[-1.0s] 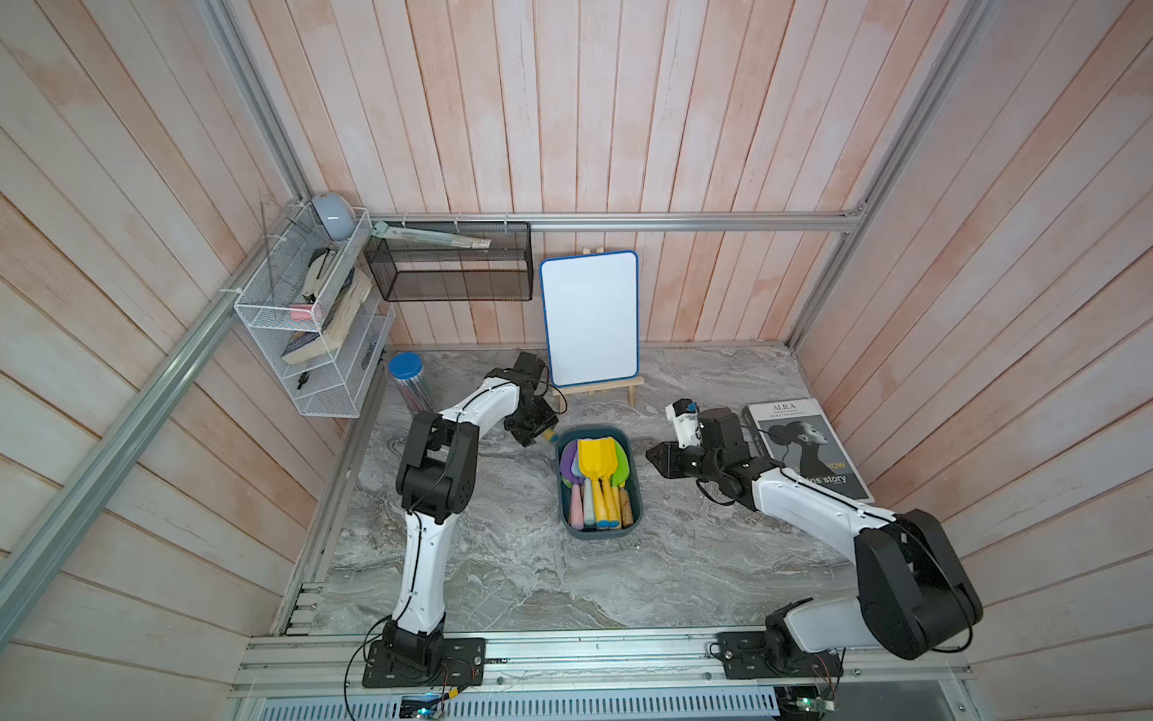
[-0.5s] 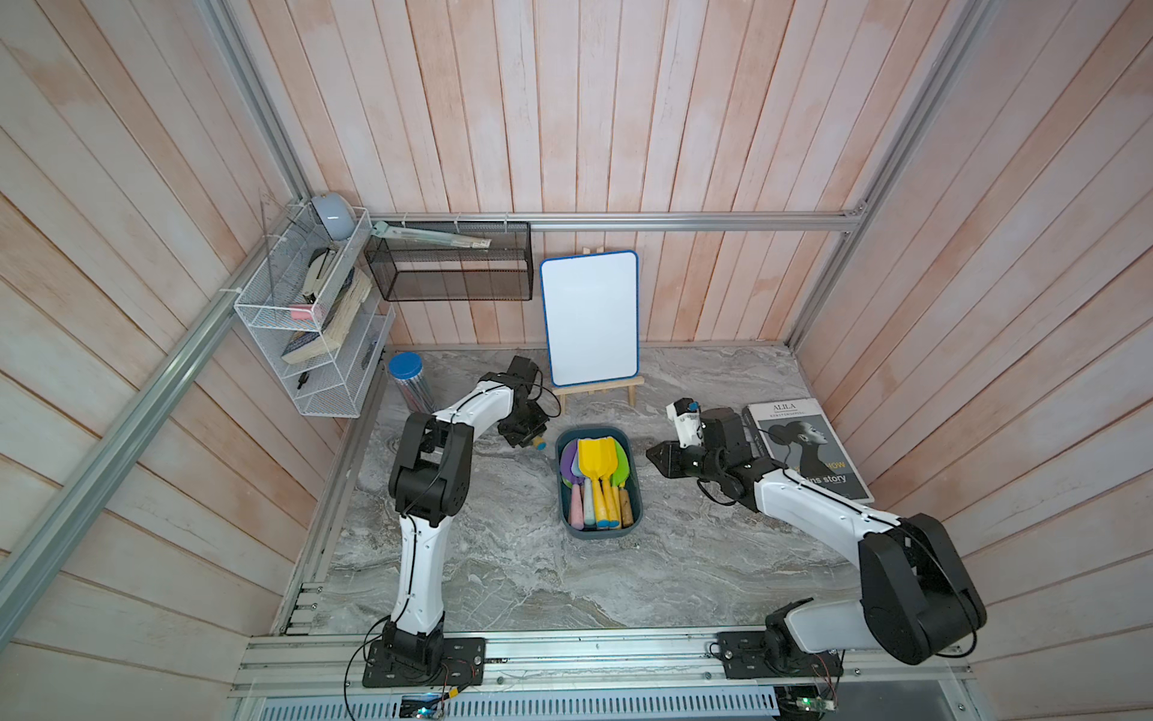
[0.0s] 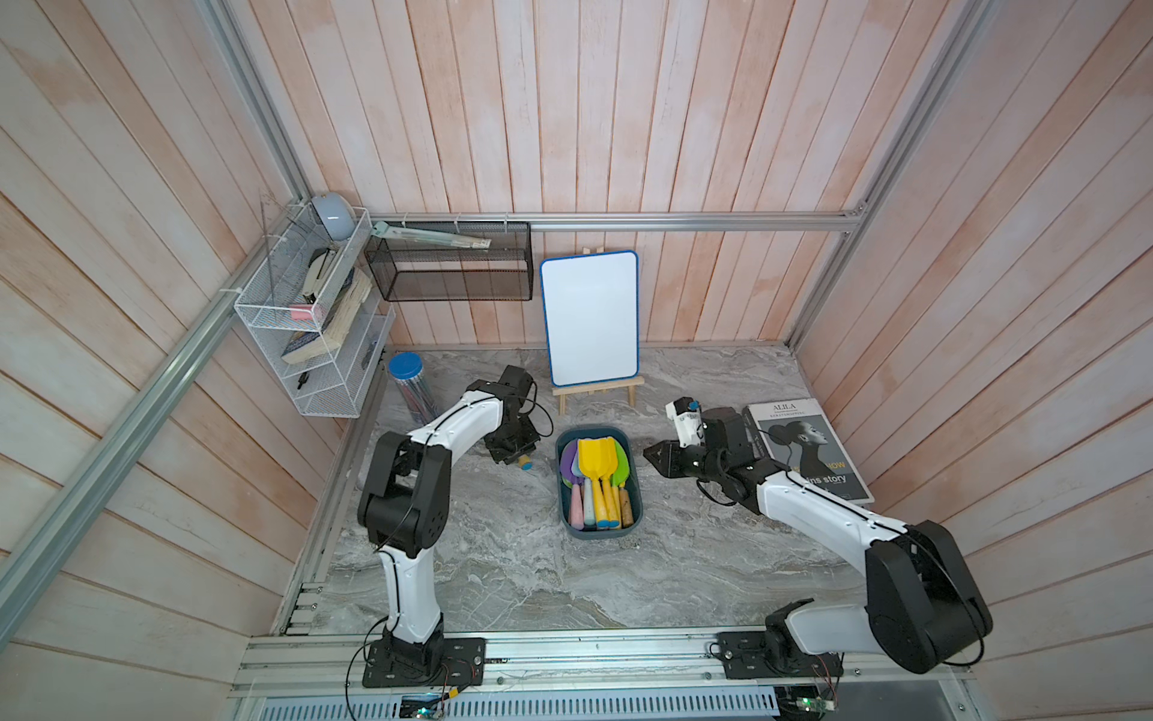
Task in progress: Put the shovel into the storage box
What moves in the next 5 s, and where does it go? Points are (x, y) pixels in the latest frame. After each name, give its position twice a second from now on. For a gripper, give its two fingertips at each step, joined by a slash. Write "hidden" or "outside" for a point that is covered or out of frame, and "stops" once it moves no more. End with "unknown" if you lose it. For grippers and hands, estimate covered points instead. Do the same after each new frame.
yellow toy shovel: (519, 434) (535, 433) (569, 438) (584, 443) (587, 445) (588, 445) (589, 445) (586, 459) (584, 471) stops
robot's left gripper: (518, 459)/(528, 454) (532, 463)/(544, 460) (561, 475)/(573, 473) (573, 482)/(585, 481) (578, 485)/(590, 483) (580, 482)/(592, 481) (579, 478)/(607, 474) (569, 469)/(600, 465) (551, 461)/(581, 455) stops
robot's right gripper: (644, 453)/(650, 453) (621, 436)/(628, 436) (597, 433)/(607, 434) (595, 426)/(606, 428) (598, 427)/(604, 428) (599, 424)/(600, 424) (600, 423)/(600, 424) (591, 438)/(593, 438) (589, 450)/(590, 450) stops

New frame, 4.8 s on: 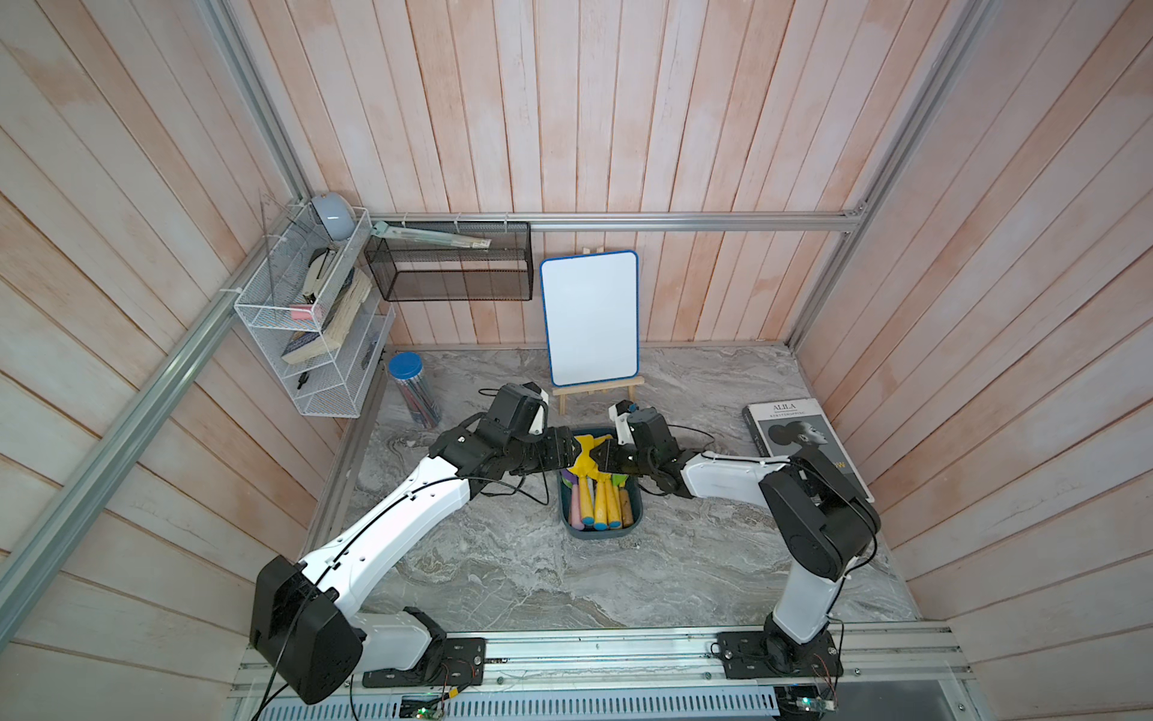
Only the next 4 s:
robot's left gripper: (550, 455)/(580, 449) (551, 454)/(582, 448) (549, 450)/(582, 445) (518, 436)/(552, 430) (447, 421)/(484, 405) (422, 448)/(468, 443) (418, 429)/(462, 426) stops
robot's right gripper: (590, 454)/(591, 454) (588, 454)/(594, 455) (596, 453)/(604, 454) (616, 441)/(626, 442) (708, 431)/(720, 432) (754, 460)/(770, 462) (743, 452)/(758, 452) (739, 432)/(782, 436) (739, 432)/(782, 436)

